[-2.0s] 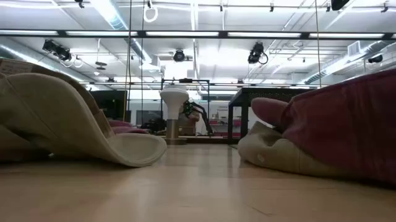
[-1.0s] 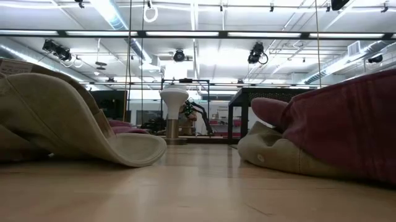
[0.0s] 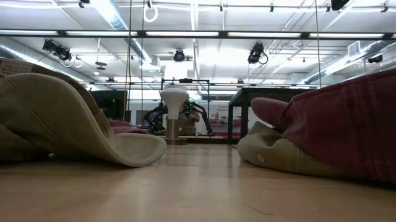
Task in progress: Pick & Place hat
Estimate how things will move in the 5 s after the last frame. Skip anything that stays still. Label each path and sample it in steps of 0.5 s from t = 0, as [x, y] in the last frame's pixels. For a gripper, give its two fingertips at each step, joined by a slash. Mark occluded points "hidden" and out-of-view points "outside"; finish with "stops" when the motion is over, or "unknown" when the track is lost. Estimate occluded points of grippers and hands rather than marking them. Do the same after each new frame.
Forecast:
beige baseball cap: [73, 116] [73, 116] [73, 116] [73, 116] [73, 116] [73, 116] [94, 107] [115, 99] [136, 91] [145, 85] [176, 49]
left gripper: outside [137, 28]/[138, 25] [140, 20]/[142, 17] outside [86, 49]/[126, 9] [87, 67]/[132, 26] [107, 56]/[138, 28] [126, 45]/[144, 30] [146, 33]/[150, 32] [178, 25]/[182, 24] outside

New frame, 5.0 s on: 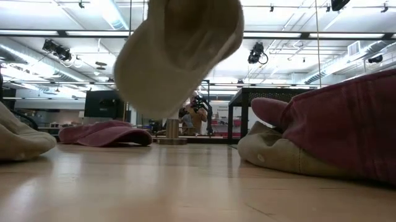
beige baseball cap: [176, 49] [180, 15] [187, 17] [137, 7] [140, 12] [140, 10] [152, 12] [167, 14] [190, 28] [214, 44] [226, 49]

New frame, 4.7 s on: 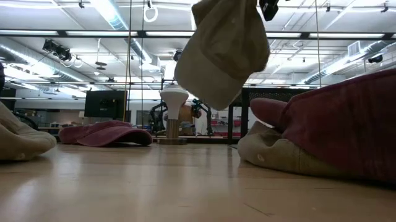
beige baseball cap: [224, 51] [227, 48] [230, 45] [225, 38] [216, 27] [214, 23] [230, 21] [246, 17] [258, 22] [272, 56] [263, 72]
right gripper: [238, 4]/[238, 0] [237, 4]/[237, 0] [236, 4]/[236, 0] [233, 3]/[233, 0] [228, 2]/[228, 0] outside outside outside outside [277, 23]/[277, 20] [270, 47]/[270, 44]

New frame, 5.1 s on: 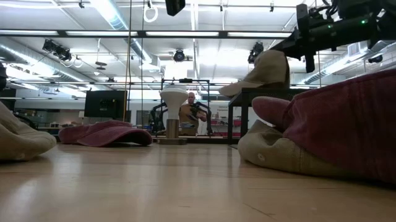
beige baseball cap: [262, 75] [259, 73] [263, 74] [266, 75] [269, 75] stops
left gripper: outside outside outside outside outside outside [182, 22]/[184, 2] [157, 46]/[161, 35] [121, 83]/[128, 80] [102, 110]/[112, 108] [98, 124]/[115, 121]
right gripper: [269, 51]/[269, 48] [269, 49]/[269, 46] [275, 54]/[275, 51] [282, 59]/[282, 55] [290, 65]/[291, 57] [300, 69]/[304, 54] [302, 43]/[313, 24] [291, 24]/[305, 3] [281, 22]/[294, 1] [277, 19]/[291, 0] [274, 19]/[286, 1]

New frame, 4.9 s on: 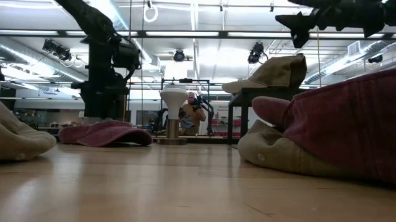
maroon baseball cap: [106, 134] [106, 134] [106, 134] [106, 134] [121, 131] [133, 97] [183, 31] [181, 25] [186, 24] [186, 20] [191, 18]
left gripper: [100, 123]/[116, 120] [94, 129]/[111, 126] [91, 134]/[106, 132] [98, 135]/[103, 134] [114, 123]/[118, 121] [139, 65]/[142, 64] [176, 10]/[178, 7] [173, 0]/[174, 0] stops
right gripper: [275, 18]/[288, 0] [271, 22]/[282, 4] [269, 24]/[277, 8] [270, 23]/[280, 7] [270, 25]/[280, 9] [270, 16]/[282, 1] [268, 0]/[275, 0] outside [200, 0]/[204, 0] [189, 2]/[192, 0] [192, 1]/[192, 0]

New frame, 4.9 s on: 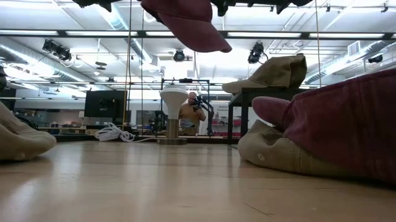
beige baseball cap: [270, 75] [270, 75] [270, 75] [270, 75] [270, 75] [270, 75] [270, 75] [271, 75] [275, 73] [279, 71] [280, 71]
maroon baseball cap: [186, 18] [210, 16] [235, 14] [266, 30] [301, 53] [320, 65] [311, 66] [297, 72] [302, 75] [315, 74] [322, 73]
left gripper: [173, 1]/[174, 0] outside outside [189, 1]/[186, 0] [205, 22]/[204, 15] [218, 44]/[221, 33] [224, 58]/[227, 50] [229, 76]/[231, 72] [234, 82]/[236, 80] [237, 81]/[239, 78] [238, 80]/[239, 78]
right gripper: [192, 1]/[192, 0] outside outside [276, 18]/[278, 19] [291, 35]/[293, 37] [306, 49]/[309, 50] [300, 49]/[302, 51] [283, 58]/[286, 59] [287, 62]/[290, 63] [300, 59]/[304, 60] [305, 58]/[311, 60]

